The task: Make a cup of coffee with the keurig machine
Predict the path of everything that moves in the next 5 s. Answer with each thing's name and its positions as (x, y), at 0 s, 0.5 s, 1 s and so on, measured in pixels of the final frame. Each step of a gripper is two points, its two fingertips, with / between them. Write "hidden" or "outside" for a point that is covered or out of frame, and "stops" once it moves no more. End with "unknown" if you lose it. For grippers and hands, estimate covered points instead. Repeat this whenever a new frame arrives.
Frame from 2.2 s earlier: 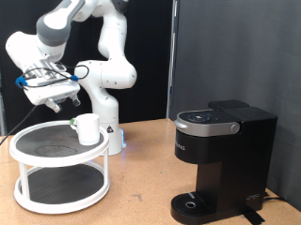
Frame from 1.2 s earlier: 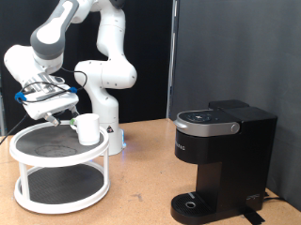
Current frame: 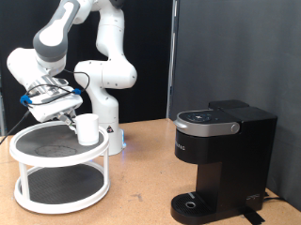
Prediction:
white mug: (87, 129) (85, 123) (84, 116) (91, 112) (101, 108) (111, 108) (122, 115) (129, 127) (132, 146) (138, 157) (148, 164)
gripper: (76, 122)/(72, 123) (74, 121)/(74, 121) (73, 110)/(73, 110) (73, 100)/(73, 100) (84, 96)/(84, 96) (102, 99)/(102, 99) (114, 106)/(114, 106) (117, 116)/(116, 116) (121, 134)/(121, 134) (126, 146)/(126, 146) (134, 153)/(134, 153)

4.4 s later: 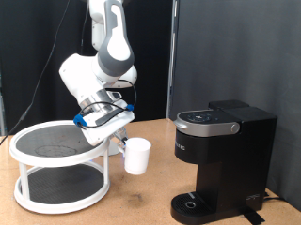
white mug: (136, 156) (146, 162) (156, 168) (166, 175) (176, 181) (184, 183) (188, 186) (189, 190) (190, 193) stops
gripper: (125, 144)/(125, 144) (132, 152)/(132, 152) (144, 157)/(144, 157) (155, 162)/(155, 162) (165, 168)/(165, 169) (173, 170)/(173, 170) (177, 173)/(176, 173) (177, 177)/(177, 177) (175, 176)/(171, 182) (164, 164)/(158, 176) (167, 153)/(161, 164)

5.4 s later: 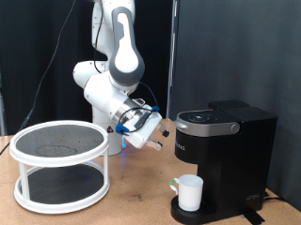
gripper: (167, 137)/(162, 147) (169, 123)/(164, 134) (175, 102)/(173, 111) (178, 75)/(176, 84) (182, 65)/(179, 70) (191, 63)/(198, 57) (185, 75)/(196, 67) (180, 74)/(201, 65) (179, 76)/(199, 74) (179, 75)/(197, 77) (184, 73)/(200, 76)

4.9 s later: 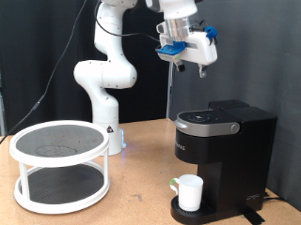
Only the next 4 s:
gripper: (183, 71)/(199, 76) (185, 76)/(201, 79) (188, 83)/(206, 87) (194, 93)/(207, 96) (199, 105)/(200, 105) (197, 113)/(197, 113) (197, 117)/(197, 117) stops

